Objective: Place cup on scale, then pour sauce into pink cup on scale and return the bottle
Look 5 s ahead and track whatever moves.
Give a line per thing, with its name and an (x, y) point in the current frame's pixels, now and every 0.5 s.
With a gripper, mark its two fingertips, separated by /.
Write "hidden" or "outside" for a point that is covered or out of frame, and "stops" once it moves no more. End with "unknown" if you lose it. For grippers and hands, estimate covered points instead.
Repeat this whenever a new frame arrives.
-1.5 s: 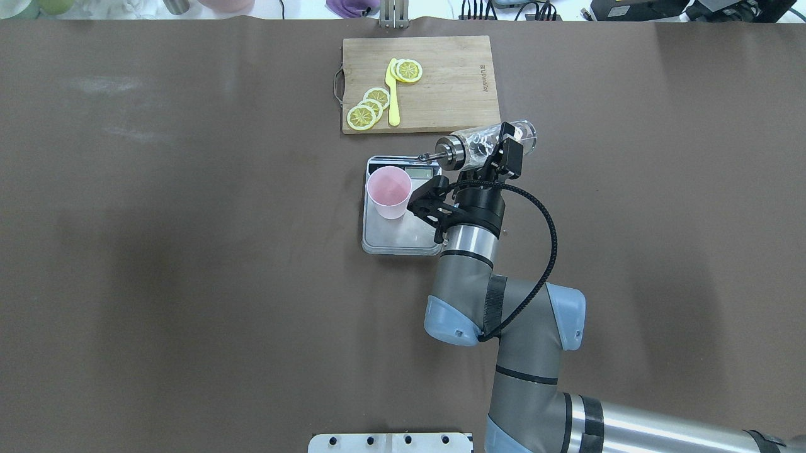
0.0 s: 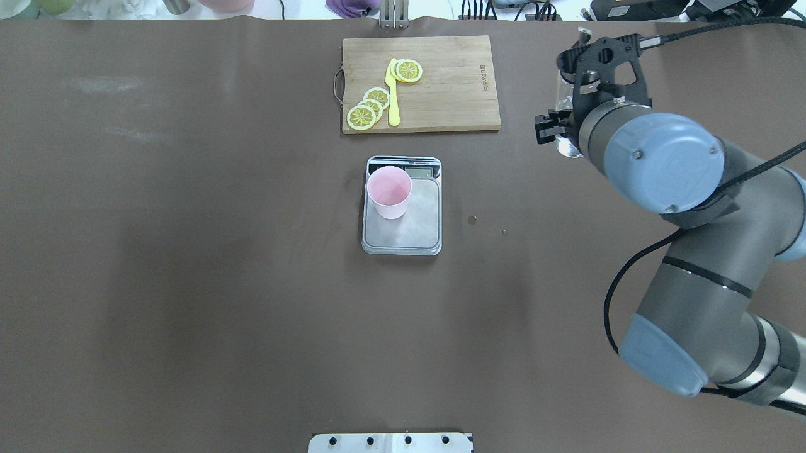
clear glass sauce bottle with metal spout: (574, 102) (611, 100) (648, 98) (660, 101) (657, 116) (649, 131) (644, 139) (641, 143) (640, 146) stops
robot's right gripper: (552, 117)/(594, 107) (600, 101)/(636, 99) (632, 103)/(663, 106) (633, 103)/(664, 106) (630, 121)/(661, 123) (624, 135)/(656, 135) (620, 141)/(652, 141) (616, 146)/(647, 145) (614, 148)/(645, 148) (613, 150)/(649, 149) (613, 153)/(658, 152)

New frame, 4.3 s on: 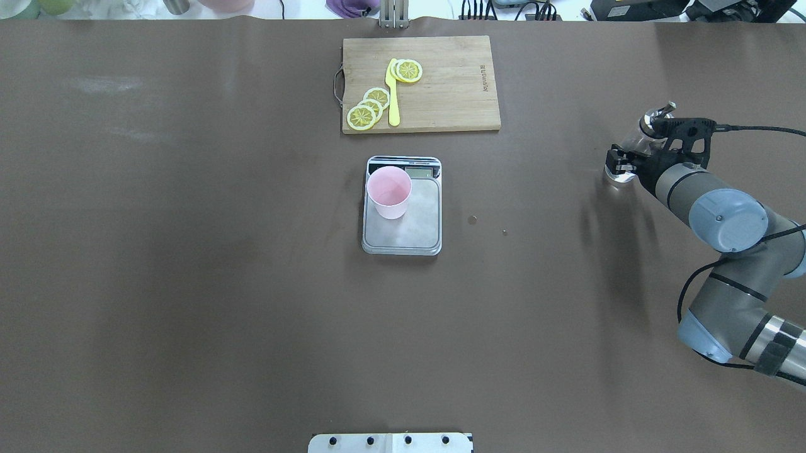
robot's right gripper: (614, 149)/(646, 148) (611, 151)/(656, 150) (625, 172)/(671, 170) (643, 212)/(689, 209) (695, 189)/(740, 188) (760, 103)/outside outside outside outside stops

